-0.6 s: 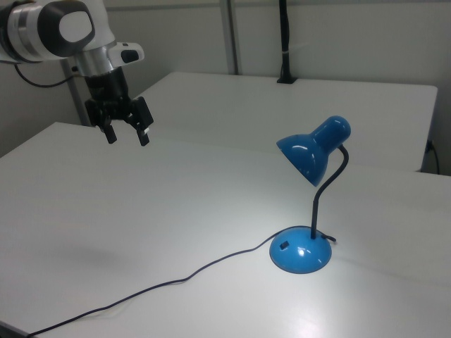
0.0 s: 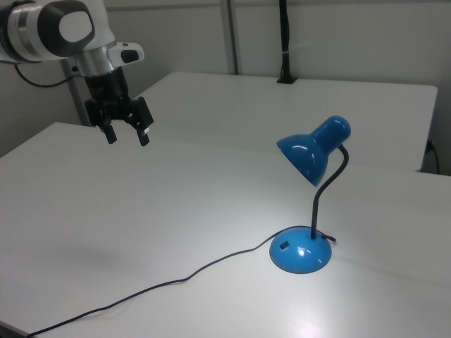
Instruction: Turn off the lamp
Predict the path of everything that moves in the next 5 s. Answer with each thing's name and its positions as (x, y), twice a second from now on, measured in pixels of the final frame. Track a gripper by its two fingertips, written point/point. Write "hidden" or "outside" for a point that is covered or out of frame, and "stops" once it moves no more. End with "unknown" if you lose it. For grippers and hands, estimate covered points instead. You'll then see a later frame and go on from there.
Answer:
gripper: (145, 144)/(116, 143) (144, 148)/(124, 147) (135, 149)/(135, 149) (135, 150)/(135, 149) (155, 167)/(154, 167) (201, 200)/(201, 200) (252, 220)/(252, 220) (272, 232)/(272, 231) (283, 244)/(283, 244) (284, 246)/(284, 246) (282, 248)/(281, 248)

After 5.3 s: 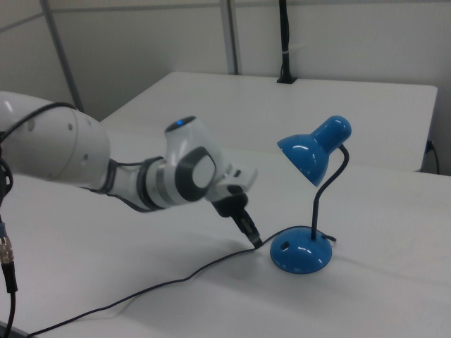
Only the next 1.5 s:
gripper: (262, 247)/(262, 247) (198, 192)/(198, 192) (158, 154)/(155, 153) (141, 140)/(118, 138)

